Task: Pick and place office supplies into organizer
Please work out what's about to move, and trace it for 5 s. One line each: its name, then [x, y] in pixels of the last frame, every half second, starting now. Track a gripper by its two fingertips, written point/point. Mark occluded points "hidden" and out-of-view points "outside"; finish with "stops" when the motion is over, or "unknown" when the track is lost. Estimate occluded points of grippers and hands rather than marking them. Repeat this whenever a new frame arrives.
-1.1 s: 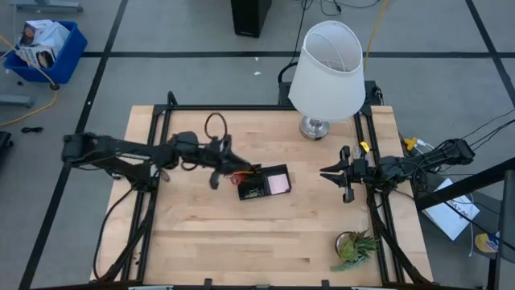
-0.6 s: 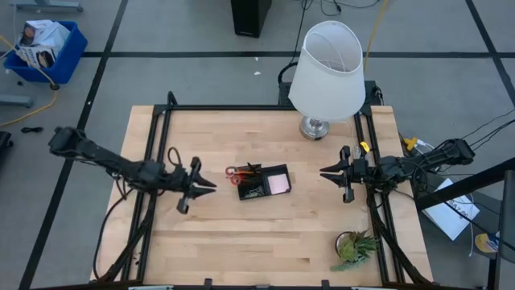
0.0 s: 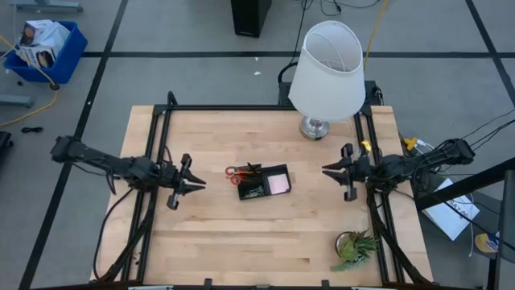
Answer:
robot's left gripper: [206, 184]/[205, 188] [198, 181]/[196, 184] [198, 176]/[197, 179] [200, 172]/[200, 175] stops

